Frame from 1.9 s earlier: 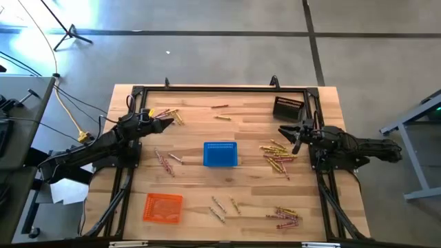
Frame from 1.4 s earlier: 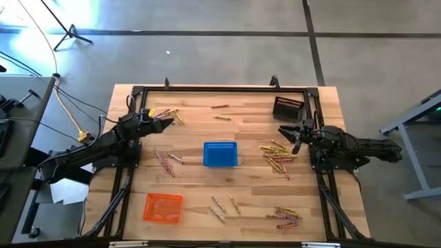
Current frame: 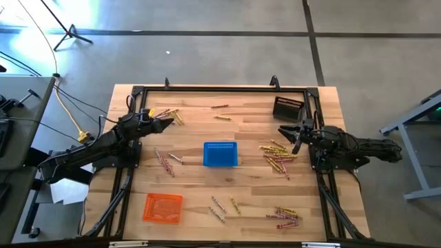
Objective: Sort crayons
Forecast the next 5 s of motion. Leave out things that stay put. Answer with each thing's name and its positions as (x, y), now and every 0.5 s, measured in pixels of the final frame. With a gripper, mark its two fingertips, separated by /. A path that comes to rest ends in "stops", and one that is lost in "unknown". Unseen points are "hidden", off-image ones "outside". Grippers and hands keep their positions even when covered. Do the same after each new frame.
robot's right gripper: (279, 129)/(279, 127) (279, 129)/(279, 127) (279, 129)/(279, 127) (279, 128)/(280, 126) (279, 126)/(280, 124) (279, 129)/(279, 127) (281, 137)/(282, 135) (291, 159)/(294, 158) (280, 171)/(284, 170) (288, 174)/(291, 173) (287, 173)/(290, 172)

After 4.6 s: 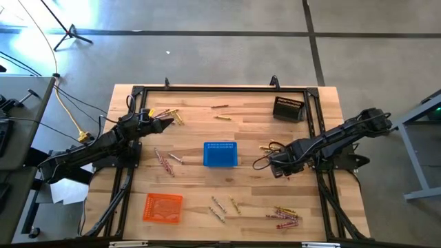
pink crayon: (285, 171) (285, 171) (286, 172) (287, 172) hidden hidden hidden hidden (289, 112) stops
robot's right gripper: (289, 174)/(292, 173) (287, 173)/(290, 172) (290, 175)/(291, 175) (289, 176)/(290, 176) (289, 152)/(290, 152) (291, 115)/(291, 115) (293, 111)/(295, 110) (282, 137)/(285, 135) (275, 143)/(277, 141) stops

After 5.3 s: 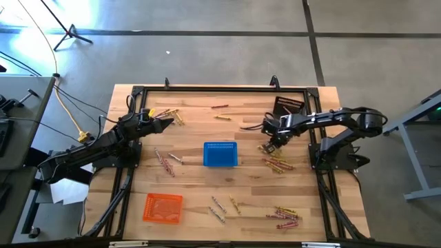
yellow crayon: (266, 150) (243, 131) (227, 146) (218, 157) stops
yellow crayon: (275, 149) (275, 150) (275, 150) (275, 150) (275, 150) hidden hidden (275, 150) (275, 151) (274, 152) (259, 148)
robot's right gripper: (275, 143)/(275, 142) (238, 130)/(238, 130) (222, 144)/(222, 144) (216, 152)/(217, 149) (245, 144)/(246, 140) (266, 150)/(268, 147) (266, 154)/(268, 151) (272, 144)/(275, 142) (273, 146)/(276, 144) (273, 147)/(275, 145) (272, 141)/(273, 140)

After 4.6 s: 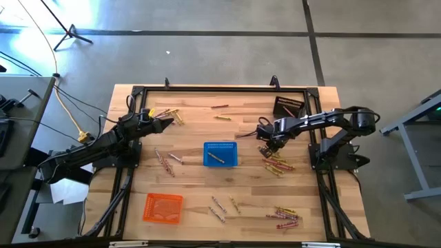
yellow crayon: (274, 152) (255, 147) (236, 143) (224, 143) (222, 151) (220, 158) stops
red crayon: (283, 167) (283, 167) (283, 167) (283, 167) (283, 167) (283, 167) (283, 167) (283, 167) (283, 167) (283, 167) (279, 179)
yellow crayon: (271, 170) (271, 170) (271, 170) (271, 170) (271, 170) (271, 170) (271, 170) (271, 170) (271, 170) (271, 170) (266, 179)
yellow crayon: (275, 168) (275, 168) (275, 168) (275, 168) (275, 168) (275, 168) (275, 168) (275, 168) (275, 168) (275, 168) (271, 179)
robot's right gripper: (273, 147)/(275, 145) (268, 136)/(268, 135) (230, 127)/(230, 126) (221, 148)/(221, 147) (220, 151)/(221, 148) (248, 141)/(250, 139) (269, 154)/(271, 152) (265, 161)/(266, 159) stops

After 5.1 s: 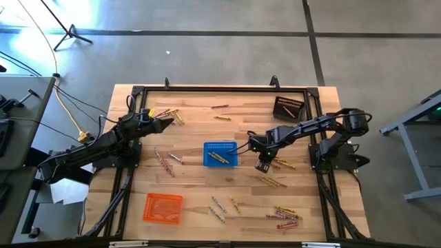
red crayon: (271, 164) (254, 154) (261, 119) (277, 105) (287, 110) hidden hidden hidden (288, 113) stops
red crayon: (278, 183) (272, 196) (271, 200) stops
yellow crayon: (265, 181) (260, 196) (256, 202) stops
yellow crayon: (270, 181) (263, 195) (260, 201) stops
robot's right gripper: (263, 160)/(263, 159) (249, 146)/(249, 146) (254, 112)/(254, 112) (275, 94)/(275, 94) (284, 106)/(284, 106) (284, 109)/(287, 108) (274, 111)/(276, 110) (272, 129)/(274, 126) (273, 153)/(274, 150) (273, 179)/(274, 176) (274, 193)/(275, 190)

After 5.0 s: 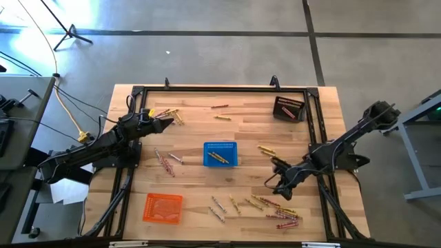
yellow crayon: (254, 205) (254, 205) (254, 205) (253, 204) (251, 204) (249, 204) hidden hidden hidden (225, 147) (222, 155)
robot's right gripper: (274, 193)/(275, 190) (275, 198)/(276, 195) (270, 207)/(269, 203) (259, 209)/(258, 204) (256, 207)/(256, 203) (257, 207)/(256, 204) (258, 207)/(258, 206) (252, 189)/(252, 189) (228, 160)/(228, 159) (221, 150)/(221, 149) (223, 148)/(224, 145)

